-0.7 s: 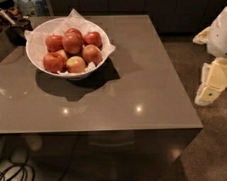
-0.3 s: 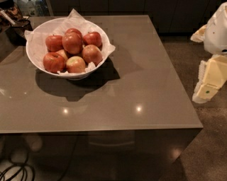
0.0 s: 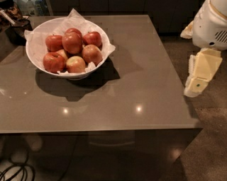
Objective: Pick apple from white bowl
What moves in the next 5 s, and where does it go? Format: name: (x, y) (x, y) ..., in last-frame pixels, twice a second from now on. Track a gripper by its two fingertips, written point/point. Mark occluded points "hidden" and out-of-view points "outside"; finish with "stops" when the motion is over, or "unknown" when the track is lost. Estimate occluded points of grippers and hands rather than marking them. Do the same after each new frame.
robot gripper: (189, 94)/(182, 35) (180, 89)/(170, 31) (162, 77)/(154, 22) (141, 64)/(136, 14) (126, 58)/(123, 10) (113, 52)/(111, 7) (98, 43)/(97, 3) (87, 39)/(86, 3) (81, 40)/(80, 7) (76, 40)/(75, 11) (72, 40)/(72, 13)

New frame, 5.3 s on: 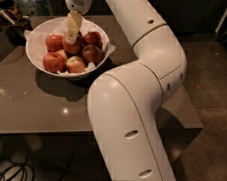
red apple: (72, 43) (72, 43) (72, 43) (72, 43) (72, 43) (72, 43) (72, 43) (72, 43) (72, 43) (71, 41) (67, 35)
robot gripper: (70, 42)/(71, 14) (72, 44)/(72, 16) (71, 46)/(72, 18) (71, 47)/(72, 20) (71, 48)/(72, 21) (71, 50)/(72, 23) (70, 53)/(71, 25) (68, 54)/(70, 29) (68, 52)/(70, 33) (67, 50)/(69, 32) (63, 44)/(66, 26)

